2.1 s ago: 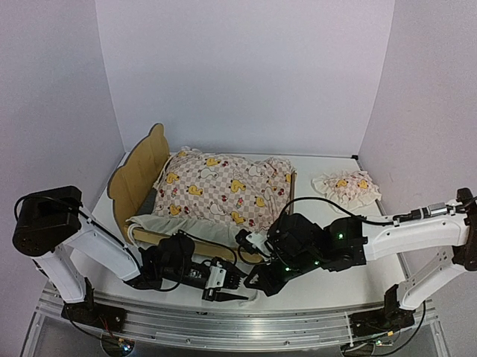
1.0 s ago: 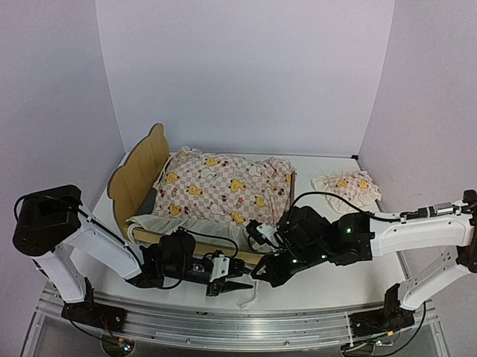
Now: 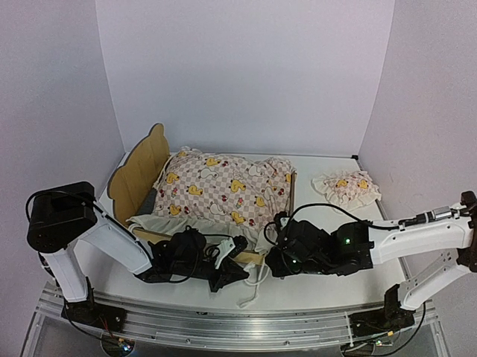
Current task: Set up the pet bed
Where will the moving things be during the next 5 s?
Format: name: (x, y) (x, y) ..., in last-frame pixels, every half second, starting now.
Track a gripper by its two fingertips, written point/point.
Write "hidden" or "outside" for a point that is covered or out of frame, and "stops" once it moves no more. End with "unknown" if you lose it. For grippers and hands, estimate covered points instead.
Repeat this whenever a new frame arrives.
robot's left gripper: (247, 274)/(247, 275) (247, 274)/(247, 275) (248, 273)/(248, 274) (259, 268)/(259, 269) (264, 274)/(264, 275) (266, 272)/(266, 272) (267, 271)/(267, 271) (268, 270)/(268, 270) (269, 266)/(269, 271) (261, 265)/(263, 284) (263, 272)/(266, 286)
robot's right gripper: (266, 260)/(272, 260) (261, 263)/(269, 263) (267, 261)/(269, 261) (266, 264)/(266, 264) (264, 268)/(266, 267) (275, 266)/(282, 265) (273, 261)/(280, 263) (271, 259)/(278, 262) (272, 262)/(272, 262) (275, 263)/(275, 263) (276, 262)/(276, 262)

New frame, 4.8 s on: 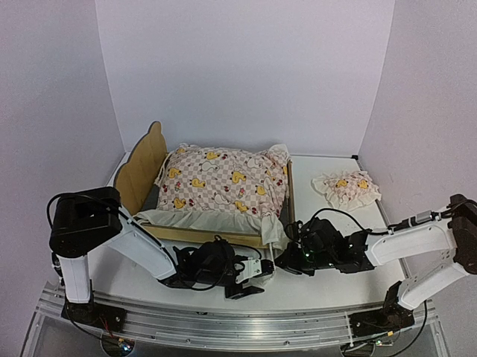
wooden pet bed frame: (203, 195) (203, 195) (203, 195) (208, 194) (211, 194) (211, 195) (211, 195) (211, 195) (227, 196) (236, 196) (236, 196)
large duck-print cushion with tie cords: (221, 189) (221, 189) (221, 189) (224, 188) (226, 189) (227, 190) (227, 190) (227, 190) (240, 190) (247, 190) (247, 190)
robot's left gripper: (260, 271)/(262, 290) (264, 279)/(264, 280) (247, 272)/(247, 272) (235, 278)/(235, 278) (236, 282)/(235, 288) (242, 272)/(236, 293) (205, 182)/(212, 206) (124, 129)/(143, 141) (134, 160)/(148, 172) (144, 159)/(153, 171) (217, 199)/(218, 222)
robot's right gripper: (276, 262)/(276, 262) (277, 261)/(277, 261) (307, 218)/(307, 218) (324, 205)/(324, 205) (321, 218)/(321, 218) (321, 264)/(339, 270) (316, 193)/(335, 198) (295, 205)/(306, 206) (311, 204)/(319, 205) (316, 172)/(333, 174) (301, 171)/(314, 172)

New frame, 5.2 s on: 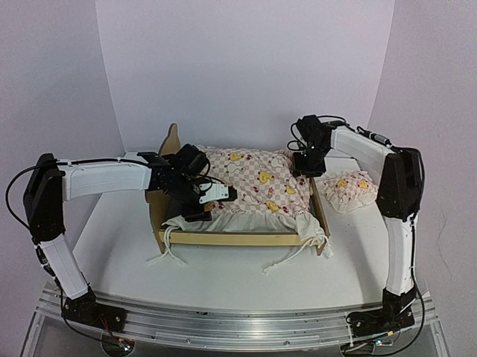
robot's left gripper: (209, 200)/(210, 221) (196, 224)/(196, 225) (188, 212)/(188, 212) (194, 212)/(194, 212) (195, 211)/(196, 223) (172, 175)/(180, 191) (146, 177)/(159, 188) (145, 182)/(158, 192) stops
robot's right gripper: (294, 176)/(306, 176) (301, 178)/(301, 178) (304, 167)/(305, 167) (298, 161)/(313, 160) (214, 240)/(224, 232) (172, 238)/(182, 232) (177, 264)/(187, 258) (186, 253)/(188, 251) (178, 236)/(181, 235) (180, 249)/(188, 245) (180, 246)/(187, 244)

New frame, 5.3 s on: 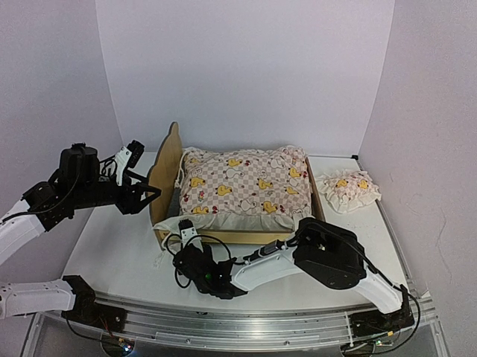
robot's left gripper: (147, 182)/(160, 192) (155, 188)/(164, 200) (170, 201)/(176, 218) (169, 198)/(174, 211) (180, 209)/(188, 220) (183, 211)/(189, 217) (187, 203)/(187, 204) (191, 185)/(191, 186) (193, 179)/(193, 180) (194, 196)/(194, 197) (196, 208)/(196, 209)
robot's right gripper: (185, 243)/(186, 243) (184, 228)/(184, 228) (194, 205)/(194, 205) (197, 196)/(197, 196) (203, 201)/(203, 201) (205, 204)/(205, 204) (210, 207)/(210, 207) (210, 207)/(210, 207) (215, 200)/(215, 200) (200, 209)/(200, 209) (201, 212)/(201, 212)

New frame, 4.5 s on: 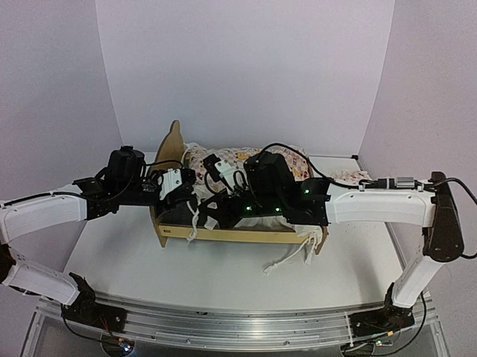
wooden pet bed frame: (236, 193) (236, 193) (236, 193) (236, 193) (236, 193) (236, 193) (238, 189) (239, 187) (240, 187) (243, 187) (247, 186)
large duck-print cushion with tie cords: (250, 187) (250, 187) (249, 188) (248, 189) (248, 190) (248, 190) (250, 186) (250, 184) (251, 184) (256, 182) (260, 179)
robot's left gripper: (194, 196)/(194, 197) (196, 208)/(196, 209) (197, 213)/(199, 222) (178, 212)/(182, 238) (179, 250)/(180, 267) (193, 221)/(191, 244) (203, 228)/(199, 247) (205, 213)/(202, 232) (200, 220)/(198, 233) (207, 227)/(207, 230) (216, 224)/(216, 226)
robot's right gripper: (200, 209)/(200, 209) (201, 212)/(201, 212) (201, 226)/(205, 224) (217, 242)/(227, 238) (218, 238)/(229, 234) (206, 262)/(216, 258) (217, 265)/(227, 261) (217, 261)/(227, 257) (217, 263)/(226, 258) (211, 254)/(220, 249) (211, 235)/(219, 233)

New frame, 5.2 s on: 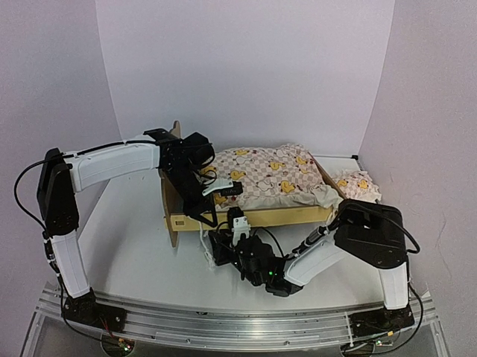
large duck-print cushion with tie cords: (262, 178) (263, 177) (260, 180) (256, 184) (253, 185) stops
robot's left gripper: (216, 223)/(216, 226) (217, 223)/(217, 225) (215, 227)/(215, 230) (213, 226)/(213, 235) (207, 209)/(201, 224) (181, 238)/(173, 255) (191, 262)/(186, 284) (196, 253)/(198, 270) (197, 258)/(197, 258) (171, 247)/(171, 247) (169, 251)/(169, 252)
robot's right gripper: (210, 233)/(220, 231) (207, 228)/(208, 228) (212, 236)/(213, 236) (209, 247)/(209, 247) (213, 267)/(214, 267) (214, 284)/(214, 284) (203, 272)/(203, 271) (196, 248)/(197, 249) (195, 249)/(197, 250) (193, 262)/(212, 260) (199, 268)/(202, 267)

